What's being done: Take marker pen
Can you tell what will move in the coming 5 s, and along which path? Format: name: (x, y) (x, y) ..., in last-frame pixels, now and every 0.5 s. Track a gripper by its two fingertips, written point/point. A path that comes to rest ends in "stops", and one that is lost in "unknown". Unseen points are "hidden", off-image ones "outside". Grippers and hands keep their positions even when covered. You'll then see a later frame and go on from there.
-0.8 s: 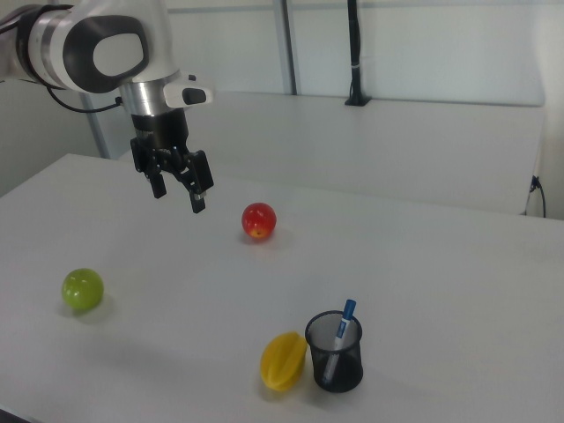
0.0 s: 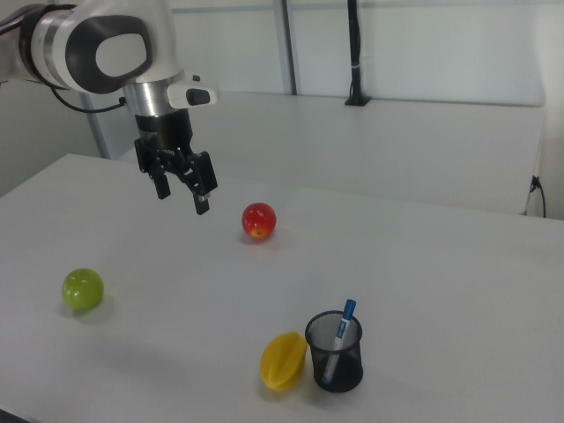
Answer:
blue and white marker pen: (339, 341) (339, 341) (339, 341) (339, 341) (339, 341) (339, 341) (339, 341) (343, 333) (348, 323) (336, 287) (294, 250)
gripper: (202, 212)/(166, 198) (232, 216)/(198, 199) (289, 227)/(251, 209) (343, 265)/(304, 248) (361, 291)/(330, 278) (364, 309)/(341, 299) (362, 316)/(345, 308) (361, 312)/(349, 307) (364, 287)/(357, 284) (363, 252)/(356, 249) (308, 210)/(302, 207)

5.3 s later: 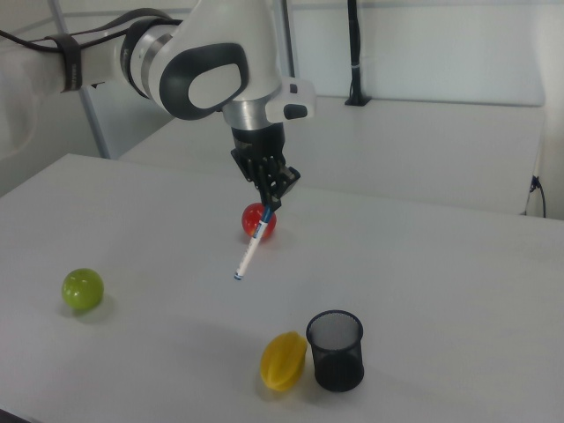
blue and white marker pen: (254, 242) (224, 248) (198, 258) (186, 279) (174, 301) (164, 320) (169, 318) (173, 317) stops
gripper: (274, 209)/(268, 205) (238, 214)/(232, 210) (218, 226)/(212, 223) (204, 251)/(198, 248) (191, 276)/(186, 274) (188, 293)/(182, 291) (200, 290)/(189, 287) (219, 256)/(186, 247) (223, 224)/(190, 214) (218, 218)/(185, 207) (210, 216)/(177, 203)

